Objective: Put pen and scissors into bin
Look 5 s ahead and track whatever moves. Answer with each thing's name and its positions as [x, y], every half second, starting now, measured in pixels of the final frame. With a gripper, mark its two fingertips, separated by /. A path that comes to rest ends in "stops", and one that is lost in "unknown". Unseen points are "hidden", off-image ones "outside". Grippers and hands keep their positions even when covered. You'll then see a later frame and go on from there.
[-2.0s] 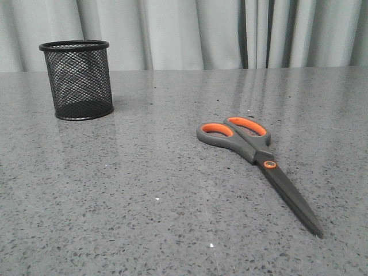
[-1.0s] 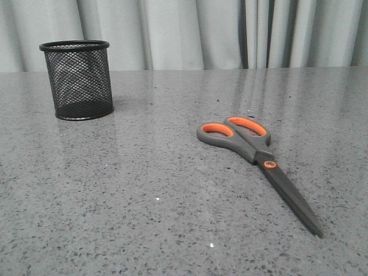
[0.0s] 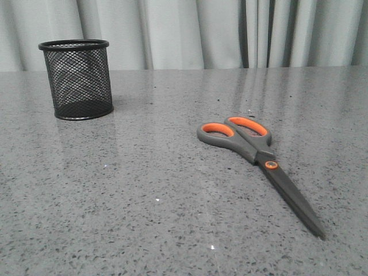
pink pen with white cap: hidden hidden hidden hidden hidden hidden [74, 16] [75, 19] [82, 55] [85, 69] [85, 69]
robot's left gripper: outside outside outside outside outside outside outside [86, 12]/[95, 10] outside outside outside
robot's right gripper: outside outside outside outside outside outside outside outside outside outside [263, 62]/[293, 58]

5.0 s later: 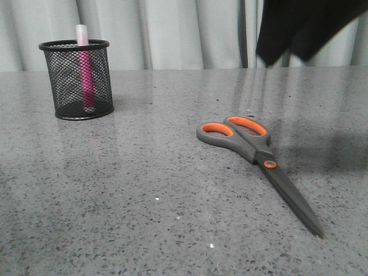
grey and orange scissors: [260, 162] [260, 162] [260, 162] hidden hidden [67, 7] [72, 24] [65, 39] [59, 42] stops
robot's right gripper: [263, 62]/[293, 58] [240, 141]/[277, 135] [231, 163]/[269, 156] [240, 165]/[258, 160] outside outside [53, 9]/[69, 9] [52, 18]/[75, 17] outside outside outside

